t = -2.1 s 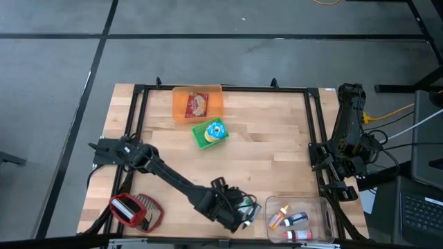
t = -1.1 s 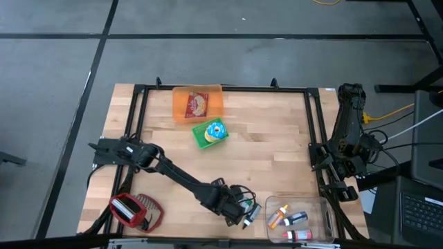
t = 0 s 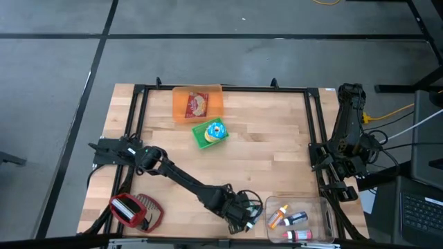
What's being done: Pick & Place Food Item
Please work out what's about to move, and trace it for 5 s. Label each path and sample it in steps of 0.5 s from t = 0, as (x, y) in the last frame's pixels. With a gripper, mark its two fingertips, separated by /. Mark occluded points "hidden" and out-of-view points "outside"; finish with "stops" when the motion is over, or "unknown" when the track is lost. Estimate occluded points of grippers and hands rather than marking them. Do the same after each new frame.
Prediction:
green-capped dark bottle: hidden (234, 212) (232, 212) (226, 211) (219, 209) (228, 208) (253, 210) (277, 213) (283, 211) (283, 208) (283, 205)
robot's left gripper: (237, 204)/(240, 214) (232, 200)/(237, 210) (231, 199)/(236, 209) (226, 198)/(231, 208) (228, 199)/(230, 204) (238, 196)/(240, 201) (278, 203)/(279, 209) (292, 210)/(291, 216) (293, 208)/(292, 218) (260, 198)/(263, 209) (244, 198)/(249, 207)

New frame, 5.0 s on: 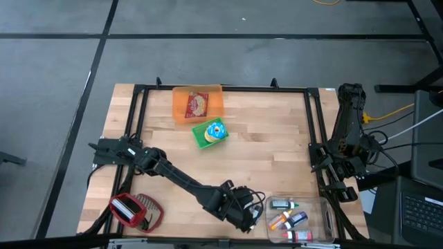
green squeeze bottle: hidden hidden hidden (242, 212) (242, 210) (250, 207) (274, 204) (284, 209) (286, 210) (287, 210) (293, 213)
robot's left gripper: (244, 198)/(249, 207) (245, 198)/(250, 207) (245, 202)/(249, 211) (244, 205)/(249, 214) (245, 206)/(246, 210) (252, 200)/(253, 205) (280, 205)/(281, 210) (294, 210)/(293, 216) (292, 209)/(291, 215) (294, 208)/(292, 218) (291, 208)/(289, 220)
robot's right gripper: (320, 188)/(312, 172) (320, 188)/(312, 172) (320, 188)/(312, 172) (320, 189)/(312, 173) (320, 188)/(312, 173) (320, 188)/(312, 173) (320, 188)/(312, 173) (320, 188)/(312, 173) (320, 188)/(312, 173) (333, 201)/(323, 186) (342, 209)/(333, 195)

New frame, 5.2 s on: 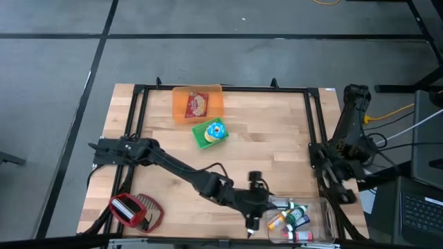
black squeeze bottle: (254, 223) (254, 223) hidden (253, 222) (249, 218) (246, 214) (253, 206) (265, 201) (285, 202) (291, 206) (292, 211)
robot's left gripper: (275, 196)/(275, 207) (249, 203)/(253, 213) (251, 211)/(255, 219) (255, 215)/(258, 222) (250, 213)/(254, 221) (249, 211)/(252, 216) (256, 203)/(257, 208) (263, 197)/(264, 203) (288, 199)/(288, 205) (295, 209)/(294, 215) (295, 206)/(293, 217)
robot's right gripper: (322, 195)/(314, 179) (310, 185)/(303, 169) stops

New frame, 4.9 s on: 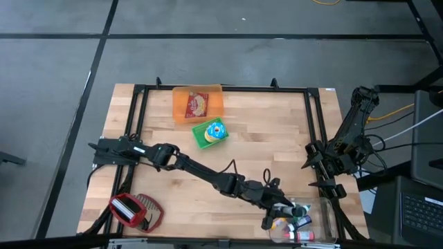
black squeeze bottle: (293, 211) (288, 212) (283, 213) stops
robot's left gripper: (294, 207)/(293, 216) (294, 207)/(291, 219) (269, 215)/(264, 229) (237, 230)/(230, 246) (217, 227)/(213, 243) outside (184, 220)/(176, 233) (161, 186)/(155, 197) (159, 186)/(152, 196) (176, 174)/(169, 183) (183, 156)/(177, 165)
robot's right gripper: (309, 184)/(302, 169) (309, 184)/(302, 169) (309, 184)/(302, 169) (307, 190)/(300, 175) (310, 200)/(298, 187) (306, 193)/(295, 180) (308, 193)/(297, 180) (313, 173)/(304, 160) (303, 173)/(296, 160) (294, 170)/(288, 157) (286, 166)/(282, 153)

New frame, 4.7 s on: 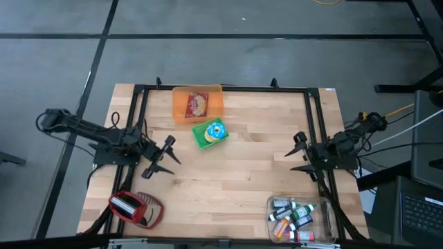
robot's left gripper: (181, 166)/(175, 175) (183, 153)/(179, 162) (183, 152)/(178, 160) (185, 145)/(182, 153) stops
robot's right gripper: (290, 169)/(285, 156) (284, 164)/(280, 152) (281, 155)/(278, 143) (276, 148)/(276, 137) (274, 149)/(274, 138) (281, 151)/(278, 138) (277, 144)/(278, 133) (278, 141)/(280, 130) stops

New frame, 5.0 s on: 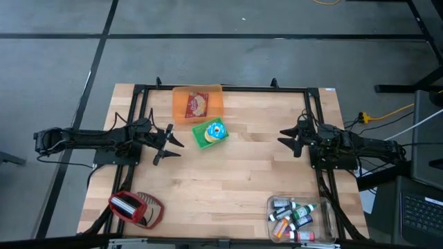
robot's left gripper: (184, 148)/(181, 156) (184, 150)/(181, 158) (183, 150)/(179, 158) (171, 144)/(167, 154) (164, 144)/(161, 155) (170, 147)/(166, 157) (174, 151)/(170, 160) stops

